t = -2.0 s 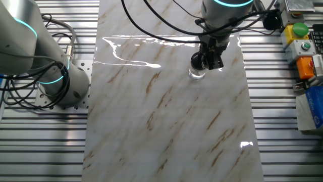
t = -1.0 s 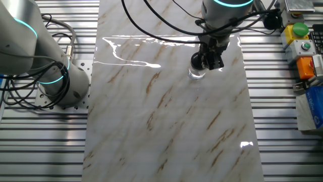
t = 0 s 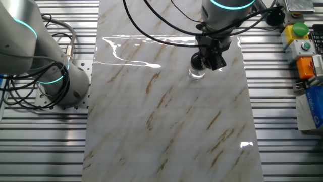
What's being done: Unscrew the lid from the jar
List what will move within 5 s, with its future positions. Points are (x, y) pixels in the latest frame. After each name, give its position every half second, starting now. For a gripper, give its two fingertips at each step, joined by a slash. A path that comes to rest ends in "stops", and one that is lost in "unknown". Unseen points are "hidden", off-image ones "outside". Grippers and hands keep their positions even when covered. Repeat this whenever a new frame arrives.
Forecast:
gripper: (206, 65)/(206, 65) (205, 65)/(205, 65) (206, 66)/(206, 66) (205, 66)/(205, 66) (205, 65)/(205, 65) (206, 65)/(206, 65) (206, 65)/(206, 65) (206, 52)/(206, 52) (210, 43)/(211, 45) (200, 41)/(209, 49) (196, 39)/(213, 53)

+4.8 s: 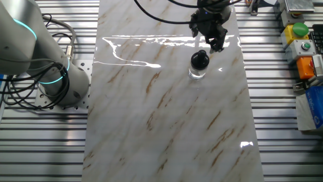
gripper: (198, 39)/(210, 50) (194, 41)/(215, 59) (193, 46)/(214, 64) (191, 50)/(210, 68) (191, 52)/(208, 69) (192, 54)/(206, 69) (192, 54)/(206, 69) (192, 55)/(205, 69) (193, 56)/(204, 68) (192, 56)/(205, 67) (191, 58)/(206, 65)

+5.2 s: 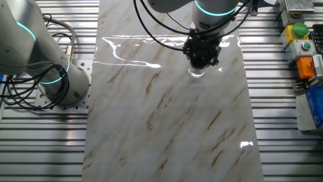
black lid with knob: (198, 60) (198, 60) (198, 60) (199, 60) (201, 61) (201, 60) (201, 59) (201, 57) (201, 55) (203, 55) (205, 55)
gripper: (191, 59)/(206, 65) (190, 61)/(207, 62) (191, 64)/(206, 59) (194, 66)/(206, 56) (199, 68)/(208, 55) (199, 68)/(207, 55) (198, 65)/(208, 53) (196, 63)/(210, 52) (194, 59)/(211, 54) (195, 56)/(213, 57) (198, 55)/(214, 59)

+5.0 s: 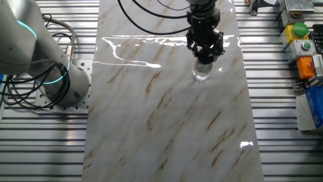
gripper: (198, 55)/(214, 59) (198, 55)/(214, 59) (197, 54)/(213, 60) (198, 54)/(213, 60) (197, 54)/(212, 60) (198, 54)/(213, 59) (198, 53)/(213, 59) (196, 51)/(215, 58) (196, 46)/(216, 53) (197, 46)/(218, 55) (203, 57)/(221, 63)

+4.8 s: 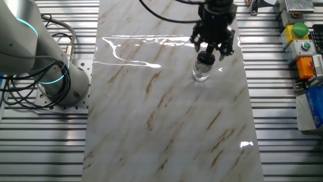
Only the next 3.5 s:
gripper: (200, 52)/(221, 60) (207, 61)/(218, 65) (213, 63)/(213, 63) (219, 68)/(219, 68) (238, 87)/(238, 87) (238, 90)/(238, 90) (238, 90)/(238, 90) (245, 98)/(245, 98)

